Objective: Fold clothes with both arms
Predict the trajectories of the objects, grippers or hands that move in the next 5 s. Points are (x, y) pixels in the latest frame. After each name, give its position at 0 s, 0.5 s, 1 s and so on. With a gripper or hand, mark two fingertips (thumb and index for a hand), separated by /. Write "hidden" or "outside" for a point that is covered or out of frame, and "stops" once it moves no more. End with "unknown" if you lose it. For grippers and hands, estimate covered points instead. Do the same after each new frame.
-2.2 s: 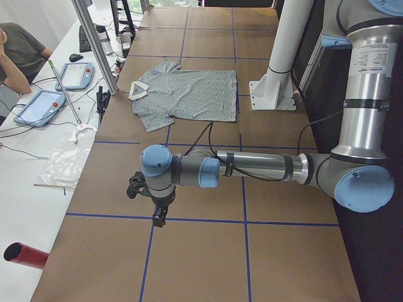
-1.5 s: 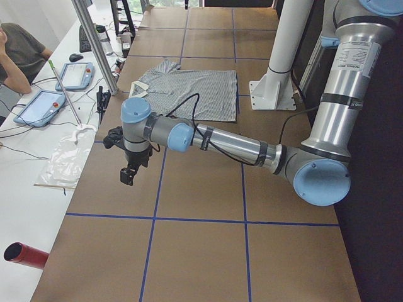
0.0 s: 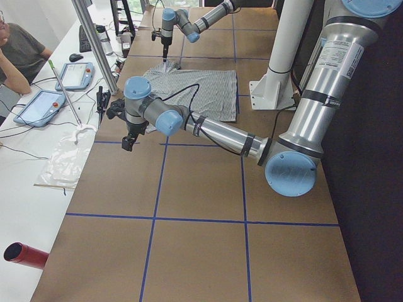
robot's left gripper: (130, 150)/(142, 135) (130, 150)/(142, 135) (130, 150)/(142, 136) (130, 150)/(142, 135) (130, 150)/(142, 135) (130, 149)/(142, 134) (128, 141)/(140, 126) (144, 127)/(148, 112) (148, 127)/(149, 115) (146, 133)/(146, 122) (146, 135)/(147, 124)
robot's right gripper: (165, 63)/(166, 57) (166, 65)/(167, 59) (166, 63)/(166, 63) (164, 62)/(164, 62) (164, 67)/(164, 67) (158, 77)/(158, 77) (158, 80)/(158, 77) (166, 71)/(168, 64) (178, 57)/(179, 51) stops

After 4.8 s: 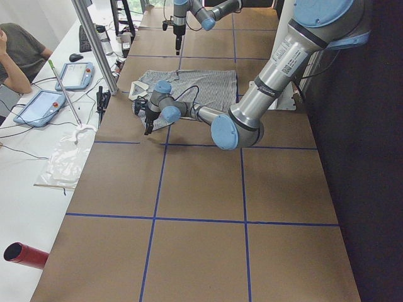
robot's left gripper: (146, 135)/(147, 123) (146, 134)/(147, 124) (147, 133)/(147, 126) (148, 125)/(148, 125) (151, 108)/(151, 108) (150, 93)/(150, 93) (151, 94)/(151, 92) (156, 95)/(156, 84) (172, 102)/(174, 89) (185, 103)/(187, 90) (186, 104)/(188, 91)
robot's right gripper: (178, 56)/(180, 50) (178, 56)/(180, 50) (178, 56)/(180, 50) (178, 56)/(180, 50) (178, 56)/(180, 50) (178, 56)/(180, 50) (178, 56)/(180, 50) (181, 57)/(183, 50) (200, 60)/(202, 54) (226, 71)/(228, 64) (234, 75)/(235, 68)

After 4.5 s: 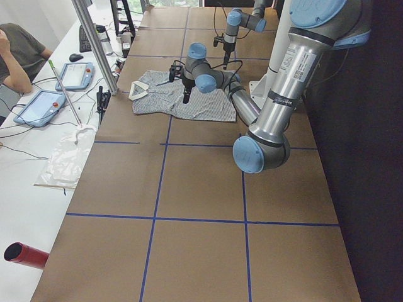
robot's left gripper: (185, 103)/(187, 90) (186, 104)/(188, 91) (186, 103)/(188, 90) (187, 103)/(189, 90) (187, 104)/(189, 90) (190, 104)/(191, 90) (212, 107)/(208, 95) (229, 120)/(223, 109) (236, 124)/(230, 114) (236, 124)/(231, 116) (234, 120)/(233, 120)
robot's right gripper: (225, 70)/(227, 64) (233, 75)/(235, 68) (232, 75)/(233, 68) (230, 76)/(232, 69) (232, 75)/(232, 72) (232, 73)/(232, 73) (232, 70)/(232, 70) stops

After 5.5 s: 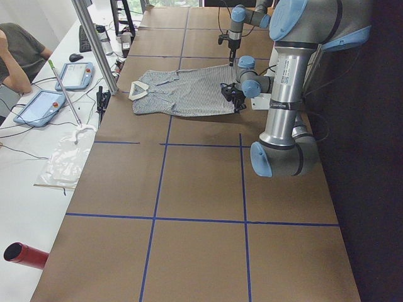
striped polo shirt: (187, 92) (197, 92) (207, 92) (200, 93) (191, 94) (189, 94) (186, 94) stops
robot's left gripper: (236, 113)/(236, 112) (254, 106)/(254, 106) (262, 102)/(262, 101) (237, 100)/(237, 100) (207, 102)/(207, 102) (184, 107)/(184, 107) (170, 116)/(170, 115) (169, 115)/(169, 115) (168, 113)/(167, 109) (164, 113)/(162, 101) (165, 109)/(163, 97)
robot's right gripper: (232, 67)/(232, 67) (245, 59)/(245, 59) (247, 54)/(247, 54) (224, 57)/(224, 57) (198, 58)/(198, 58) (179, 60)/(179, 60) (169, 66)/(169, 65) (166, 67)/(166, 66) (166, 67)/(166, 66) (170, 68)/(171, 63) (180, 68)/(181, 63)

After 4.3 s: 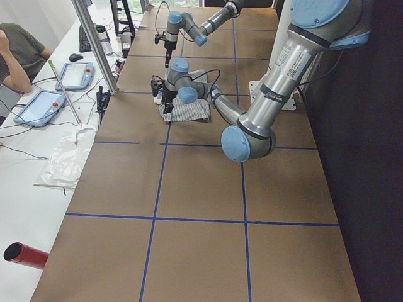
striped polo shirt: (184, 96) (184, 96) (184, 96) (184, 96) (185, 96) (186, 95) (187, 93) (201, 87) (211, 82) (215, 82) (215, 82)
robot's left gripper: (165, 113)/(163, 104) (164, 111)/(162, 98) (167, 106)/(164, 93) (167, 105)/(164, 92) (167, 104)/(165, 91) (167, 103)/(165, 90) (167, 101)/(165, 87) (168, 99)/(166, 86) (170, 98)/(168, 85) (194, 96)/(189, 83) (225, 102)/(217, 92)
robot's right gripper: (167, 69)/(168, 65) (176, 67)/(177, 61) (191, 73)/(194, 68) (197, 75)/(201, 69) (199, 76)/(203, 69) (201, 75)/(202, 73) (205, 71)/(205, 71) (225, 64)/(225, 64) (246, 61)/(246, 61) (237, 59)/(239, 56) (221, 55)/(225, 51)

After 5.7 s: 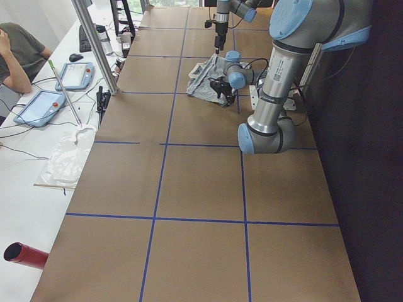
striped polo shirt: (213, 81) (212, 81) (210, 81) (204, 87) (196, 93) (191, 96) (185, 98) stops
person's hand: (7, 38)/(1, 30) (7, 39)/(1, 30) (6, 39)/(1, 30) (6, 39)/(1, 30) (6, 39)/(1, 30) (7, 38)/(2, 30) (7, 38)/(2, 29) (7, 38)/(2, 29) (12, 42)/(8, 35) (35, 61)/(35, 57) (57, 79)/(63, 80)
robot's left gripper: (227, 106)/(219, 99) (225, 106)/(219, 101) (218, 103)/(218, 103) (201, 104)/(200, 103) (173, 107)/(172, 106) (150, 99)/(150, 99) (143, 102)/(143, 99) (142, 102)/(139, 90) (155, 102)/(152, 89) (167, 98)/(165, 85) (170, 99)/(168, 87)
robot's right gripper: (218, 55)/(222, 52) (218, 55)/(222, 52) (218, 55)/(222, 52) (217, 55)/(222, 52) (217, 54)/(221, 51) (215, 54)/(220, 51) (215, 53)/(219, 50) (213, 55)/(218, 52) (212, 67)/(215, 61) (213, 82)/(213, 73) (213, 87)/(211, 78)

